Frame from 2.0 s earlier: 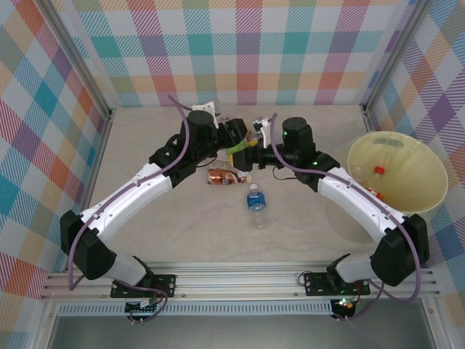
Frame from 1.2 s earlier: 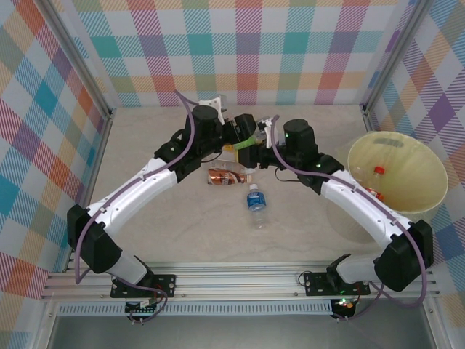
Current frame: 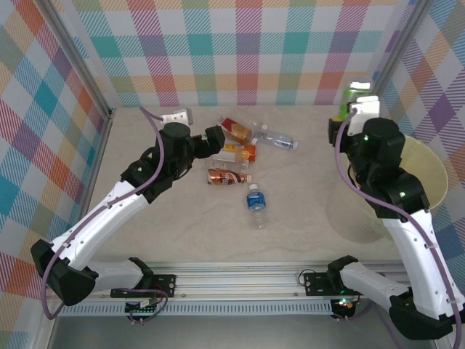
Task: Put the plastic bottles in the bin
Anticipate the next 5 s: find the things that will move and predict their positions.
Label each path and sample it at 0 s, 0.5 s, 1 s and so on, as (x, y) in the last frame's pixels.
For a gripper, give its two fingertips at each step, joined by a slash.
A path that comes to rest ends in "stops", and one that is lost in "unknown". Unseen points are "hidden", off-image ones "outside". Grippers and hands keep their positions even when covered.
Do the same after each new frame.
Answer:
green-label bottle: (354, 106) (387, 127) (413, 150) hidden hidden (386, 202) hidden hidden hidden hidden hidden
brown coffee bottle: (228, 177) (228, 177) (228, 177) (228, 177) (228, 177) (228, 177) (228, 177) (228, 178) (232, 179) (232, 174) (231, 168)
robot's left gripper: (190, 136)/(217, 130) (194, 138)/(221, 132) (207, 148)/(232, 140) (207, 153)/(231, 143) (204, 158)/(227, 146) (204, 166)/(226, 153) (200, 170)/(220, 154) (206, 188)/(219, 168) (213, 188)/(221, 171) (214, 185)/(219, 172) (211, 179)/(218, 168)
robot's right gripper: (338, 117)/(360, 115) (381, 133)/(404, 135) (397, 165)/(417, 170) (394, 175)/(425, 185) (383, 162)/(418, 176) (355, 143)/(385, 157) (295, 136)/(324, 138) (270, 146)/(296, 143) (271, 150)/(296, 146) (270, 153)/(296, 150) (269, 157)/(293, 151)

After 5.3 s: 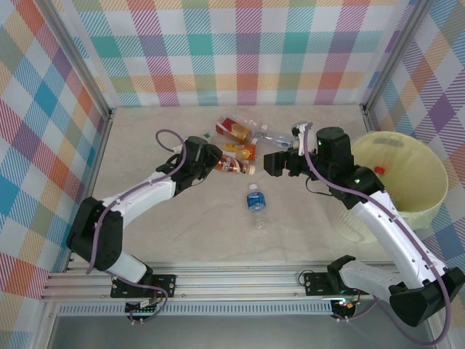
brown coffee bottle: (231, 165) (244, 161) (262, 160) (268, 166) (287, 155) (332, 141) (366, 142) (378, 153) hidden hidden hidden
robot's left gripper: (209, 163)/(217, 153) (227, 147)/(238, 144) (255, 143)/(265, 145) (257, 141)/(271, 143) (242, 133)/(263, 132) (211, 136)/(235, 130) (210, 142)/(235, 137) (204, 145)/(229, 138) (198, 152)/(223, 142) (181, 164)/(203, 150) (179, 168)/(201, 153)
robot's right gripper: (264, 157)/(287, 151) (260, 162)/(280, 154) (252, 168)/(268, 159) (256, 165)/(265, 161) (273, 158)/(286, 155) (320, 132)/(337, 131) (370, 132)/(389, 135) (364, 144)/(391, 151) (319, 140)/(349, 142) (250, 179)/(275, 174) (243, 212)/(267, 207)

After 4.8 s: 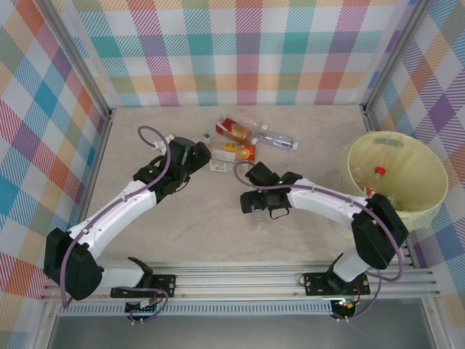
blue-label water bottle: (256, 207) (254, 207) (255, 185) (286, 137) (363, 124) (417, 148) (429, 170) hidden hidden (389, 196) (389, 196)
robot's left gripper: (179, 165)/(201, 150) (179, 171)/(201, 156) (180, 171)/(202, 156) (183, 170)/(204, 155) (185, 170)/(206, 155) (187, 171)/(208, 156) (192, 170)/(213, 155) (196, 175)/(216, 159) (200, 173)/(218, 156) (207, 165)/(219, 144) (207, 165)/(220, 146)
robot's right gripper: (248, 205)/(273, 201) (245, 211)/(262, 208) (248, 192)/(262, 189) (276, 143)/(293, 140) (357, 127)/(378, 129) (406, 148)/(426, 154) (414, 168)/(439, 181) (384, 156)/(419, 171) (314, 144)/(342, 143) (299, 151)/(324, 147) (300, 153)/(324, 149)

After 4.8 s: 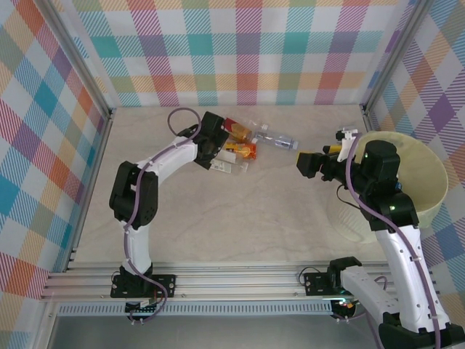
clear square bottle with white label: (226, 161) (224, 165) (221, 164) (234, 148) (234, 147) (234, 147) (238, 148) (311, 133) (370, 126) (394, 136) (393, 149)
robot's left gripper: (208, 159)/(220, 138) (209, 166)/(219, 152) (209, 160)/(217, 151) (222, 140)/(230, 132) (221, 142)/(230, 133) (222, 144)/(230, 135) (225, 146)/(232, 134) (223, 139)/(238, 119) (205, 140)/(223, 122) (203, 146)/(222, 129) (196, 151)/(216, 134)
robot's right gripper: (299, 153)/(323, 148) (300, 154)/(324, 149) (293, 162)/(316, 155) (269, 169)/(289, 154) (234, 179)/(247, 151) (225, 163)/(238, 140) (232, 160)/(240, 147) (284, 150)/(298, 137) (365, 140)/(388, 137) (372, 149)/(394, 149) (370, 143)/(404, 153)

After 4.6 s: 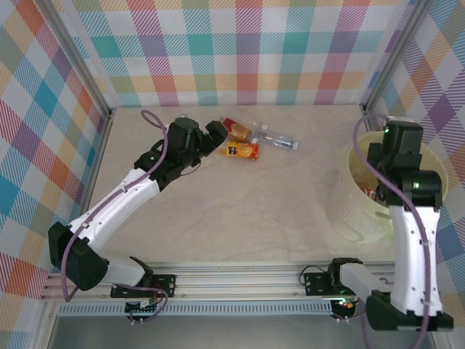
clear square bottle with white label: (398, 138) (391, 153) (383, 168) (377, 180) (377, 180) (377, 180) (377, 180) hidden (377, 180) (377, 180) hidden
clear bluish bottle with white cap: (276, 140) (276, 140) (276, 140) (276, 140) (277, 141) (280, 147) (289, 130) (339, 126) hidden hidden hidden
robot's left gripper: (202, 148)/(221, 130) (193, 151)/(213, 134) (186, 156)/(207, 140) (181, 165)/(203, 150) (174, 168)/(196, 153) (177, 169)/(199, 155) (190, 164)/(210, 152) (198, 159)/(218, 149) (201, 160)/(221, 150) (199, 160)/(220, 150) (196, 162)/(218, 152)
robot's right gripper: (380, 150)/(401, 152) (368, 140)/(402, 150) (305, 124)/(338, 119) (257, 143)/(274, 131) (265, 141)/(277, 129) (269, 148)/(276, 142) (274, 129)/(283, 123) (311, 118)/(325, 112) (390, 130)/(408, 133) (385, 147)/(424, 158) (360, 136)/(398, 141)

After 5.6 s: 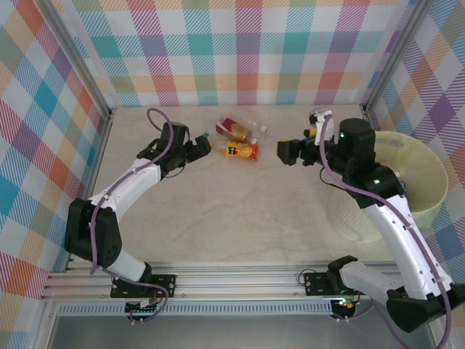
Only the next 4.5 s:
clear bottle with green cap: (195, 148) (195, 148) (191, 145) (189, 140) (247, 140) (264, 151) (285, 151) hidden (366, 172) (369, 166)
robot's left gripper: (182, 157)/(204, 146) (179, 138)/(202, 135) (182, 149)/(199, 151) (184, 156)/(196, 157) (238, 149)/(247, 152) (259, 159)/(265, 166) (257, 148)/(272, 165) (220, 140)/(244, 137) (206, 150)/(226, 138) (189, 158)/(209, 144)
robot's right gripper: (279, 141)/(304, 132) (256, 140)/(281, 133) (260, 140)/(286, 134) (263, 143)/(289, 138) (256, 146)/(278, 141) (253, 132)/(273, 135) (292, 123)/(303, 125) (402, 113)/(421, 116) (359, 118)/(393, 120) (241, 139)/(262, 122)

